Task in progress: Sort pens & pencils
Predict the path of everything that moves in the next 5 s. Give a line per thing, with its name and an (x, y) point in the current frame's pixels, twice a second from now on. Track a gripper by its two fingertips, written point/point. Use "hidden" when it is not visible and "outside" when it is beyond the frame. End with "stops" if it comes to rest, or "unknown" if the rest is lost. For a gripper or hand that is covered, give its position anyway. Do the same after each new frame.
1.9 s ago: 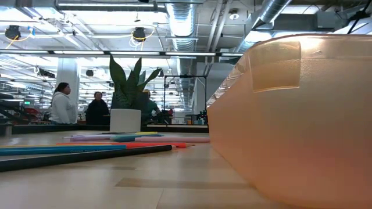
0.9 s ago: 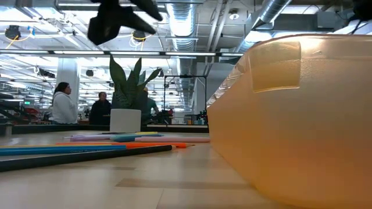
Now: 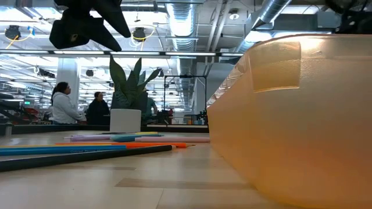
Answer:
orange pencil: (127, 145) (127, 145) (127, 145) (127, 145) (127, 145) (127, 145) (127, 145) (127, 145) (127, 145) (127, 145) (137, 132)
robot's left gripper: (121, 50)/(129, 38) (120, 50)/(128, 38) (120, 51)/(129, 38) (123, 51)/(131, 39) (117, 61)/(127, 47) (128, 47)/(140, 30) (134, 48)/(145, 32) (136, 49)/(146, 35) (135, 69)/(142, 57) (132, 133)/(140, 124) (137, 152)/(138, 156)
robot's right gripper: outside (319, 43)/(324, 54) (300, 42)/(306, 53) (291, 35)/(297, 48) outside/(253, 15) outside/(239, 15) (233, 6)/(238, 20) (233, 6)/(237, 20) outside/(254, 3) outside outside

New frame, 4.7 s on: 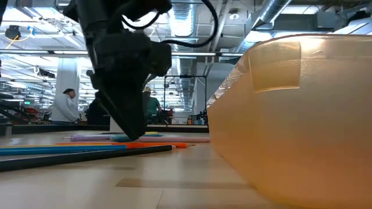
translucent orange bin: (296, 117) (301, 118) (306, 118) (310, 118) stops
orange pencil: (127, 145) (145, 123) (162, 102) (180, 81) (243, 150) (246, 174) (247, 179) stops
robot's left gripper: (136, 140)/(141, 137) (131, 153)/(131, 159) (135, 152)/(135, 152) (203, 70)/(204, 70) outside (78, 69)/(73, 58) (24, 121)/(8, 123) (17, 143)/outside (4, 154)/(0, 155) (44, 120)/(44, 120) outside

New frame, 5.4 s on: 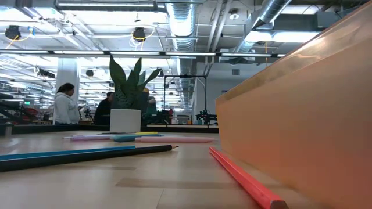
robot's left gripper: outside outside outside outside outside outside (133, 10)/(133, 10) outside outside outside outside
robot's right gripper: outside outside outside outside (358, 22)/(359, 24) outside outside outside outside outside outside

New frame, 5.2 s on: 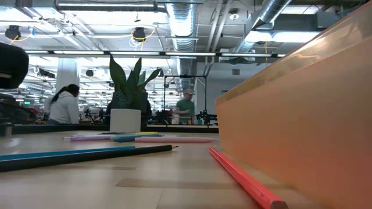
robot's left gripper: outside outside outside outside outside outside outside outside outside outside (197, 10)/outside
robot's right gripper: outside outside outside (320, 12)/(323, 39) outside outside outside outside outside outside outside

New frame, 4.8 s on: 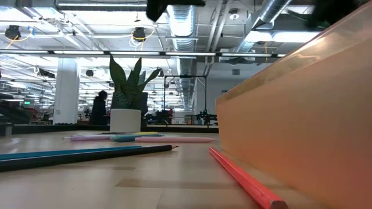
robot's left gripper: (207, 4)/outside (181, 19)/(187, 3) (150, 35)/(157, 21) (106, 29)/(114, 10) (84, 23)/(92, 1) (83, 22)/outside (84, 23)/outside (85, 23)/(93, 0) (90, 24)/(98, 3) (62, 66)/(66, 48) (24, 150)/(23, 150)
robot's right gripper: (310, 27)/(311, 29) outside outside outside outside outside (352, 82)/(370, 94) (324, 83)/(339, 92) (313, 80)/(329, 92) (330, 27)/(342, 55) (332, 22)/(342, 51)

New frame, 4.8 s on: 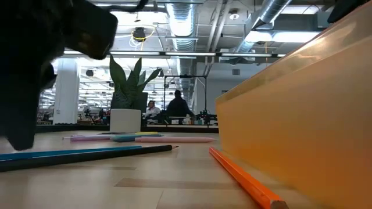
blue pencil: (67, 152) (67, 152) (67, 152) (74, 91) hidden hidden hidden hidden hidden hidden hidden
robot's left gripper: (23, 147)/(20, 145) (8, 157)/(2, 160) outside (50, 100)/(50, 100) outside outside outside outside outside outside (196, 21)/(206, 5)
robot's right gripper: (331, 22)/(342, 51) (333, 21)/(342, 50) (335, 19)/(342, 49) (331, 15)/(337, 46) outside outside outside outside outside outside (312, 41)/(313, 42)

